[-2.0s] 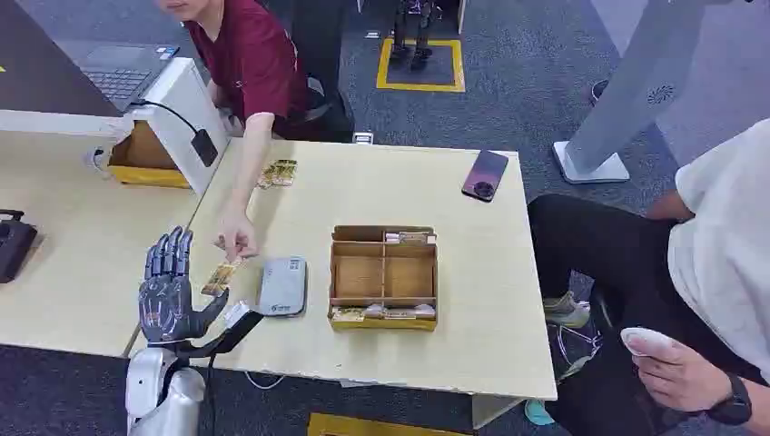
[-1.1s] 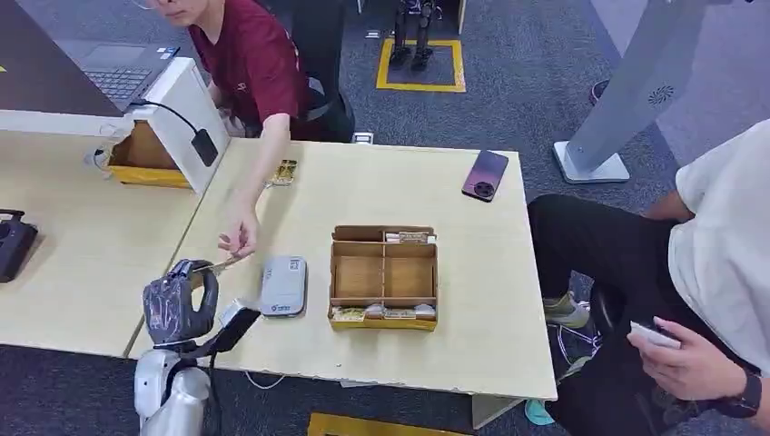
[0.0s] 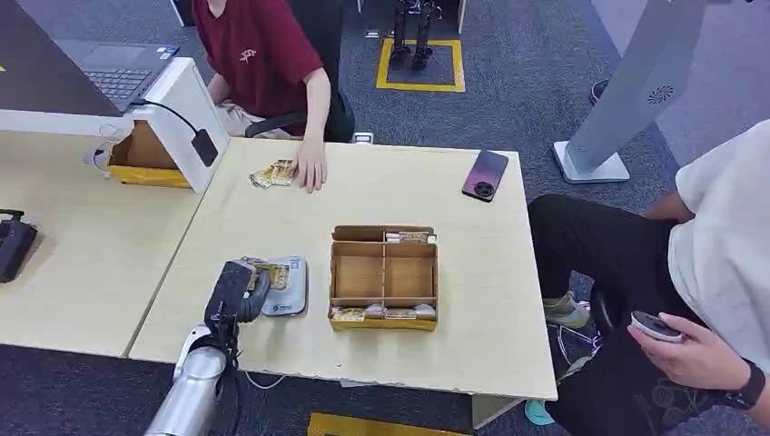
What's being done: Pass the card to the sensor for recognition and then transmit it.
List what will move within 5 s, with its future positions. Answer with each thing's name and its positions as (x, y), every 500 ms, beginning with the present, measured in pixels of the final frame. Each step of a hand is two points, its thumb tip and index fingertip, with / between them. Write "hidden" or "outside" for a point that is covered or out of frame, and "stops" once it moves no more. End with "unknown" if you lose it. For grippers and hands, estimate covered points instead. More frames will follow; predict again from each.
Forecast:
yellow printed card: (267, 276) (272, 281) (275, 283) (279, 285) (281, 285) (250, 254) (217, 222) (183, 200) (187, 194) (256, 135) (274, 152)
small pile of yellow cards: (273, 175) (273, 175) (269, 176) (263, 177) (258, 177) (261, 176) stops
round white remote: (657, 328) (642, 329) (638, 331) (643, 329) (647, 326) (640, 312) (587, 297) (585, 296) (593, 297) (669, 297) hidden
robot hand: (265, 272)/(255, 265) (275, 277)/(266, 267) (279, 278)/(270, 267) (282, 280)/(272, 268) (282, 280)/(272, 268) (247, 252)/(236, 245) (216, 223)/(214, 214) (180, 205)/(178, 196) (183, 205)/(176, 193) (237, 217)/(187, 184) (281, 280)/(233, 215)
left hand of person in maroon shirt: (290, 170)/(300, 187) (283, 164)/(293, 186) (270, 162)/(281, 185) (259, 169)/(267, 185) (248, 176)/(254, 185) (250, 172)/(255, 181) (244, 158)/(250, 171) (189, 167)/(214, 202) (197, 186)/(204, 197) (262, 135)/(256, 142) (284, 145)/(282, 153)
hand of person in white shirt: (661, 316)/(629, 328) (644, 318)/(616, 332) (640, 320)/(612, 334) (647, 318)/(616, 330) (652, 314)/(620, 326) (636, 296)/(616, 314) (576, 297)/(565, 309) (573, 294)/(564, 307) (598, 286)/(575, 299) (683, 291)/(643, 290) outside

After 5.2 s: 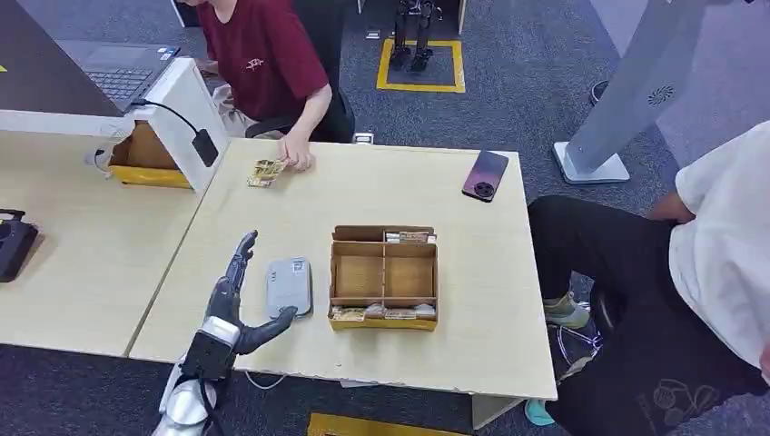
round white remote: hidden hidden (658, 270) (657, 273) (651, 279) (641, 285) (635, 290) (630, 294) (628, 295) (628, 297) (656, 281)
robot hand: (294, 310)/(255, 232) (322, 353)/(307, 295) (342, 342)/(334, 284) (362, 326)/(360, 262) (375, 330)/(381, 266) (370, 333)/(379, 272) (366, 337)/(376, 278) (364, 341)/(377, 284) (359, 340)/(371, 282) (355, 330)/(365, 290) (355, 317)/(360, 290)
left hand of person in maroon shirt: (284, 159)/(286, 167) (268, 162)/(271, 176) (262, 164)/(265, 179) stops
hand of person in white shirt: outside (700, 264)/(691, 284) (668, 263)/(661, 284) (646, 266)/(640, 285) (639, 272)/(635, 291) (628, 279)/(626, 297) (623, 284)/(621, 303) (618, 289)/(617, 307) (617, 291)/(616, 309) (618, 297)/(616, 312) (647, 280)/(642, 295)

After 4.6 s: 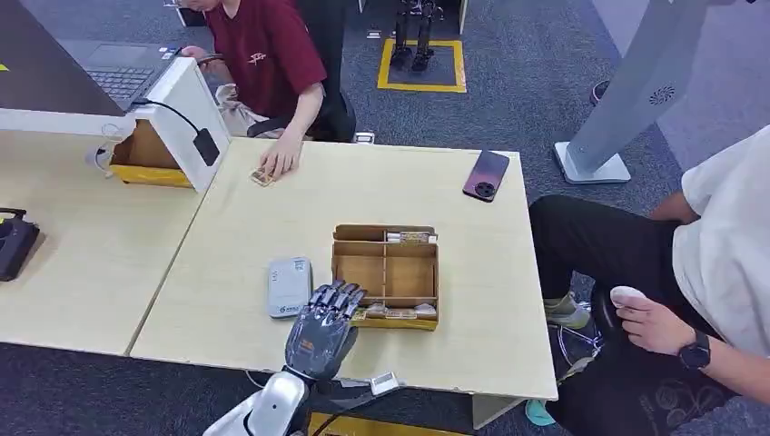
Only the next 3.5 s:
yellow printed card: (349, 314) (353, 306) (358, 297) (333, 250) (292, 193) (281, 191) (278, 176) (272, 171)
small pile of yellow cards: (263, 176) hidden hidden hidden hidden hidden (277, 164) (273, 166)
divided cardboard box: (384, 278) (386, 287) (388, 296) stops
round white remote: (628, 297) (663, 277) (698, 256) (628, 248) (596, 250) (597, 260) hidden hidden
robot hand: (355, 328)/(363, 291) (355, 314)/(360, 290) (355, 301)/(356, 288) (330, 253)/(331, 242) (290, 197)/(289, 184) (282, 191)/(276, 170) (249, 200)/(214, 147) outside
left hand of person in maroon shirt: (261, 164)/(266, 178) (261, 164)/(266, 179) (260, 164)/(267, 179) (255, 152)/(266, 178) (264, 160)/(291, 186) (273, 184)/(289, 202) (269, 178)/(291, 204) (263, 164)/(284, 185)
hand of person in white shirt: (618, 299)/(616, 313) (654, 275)/(648, 290) (690, 252)/(681, 267) (620, 245)/(609, 255) (586, 245)/(574, 253) (591, 256)/(576, 263) outside outside

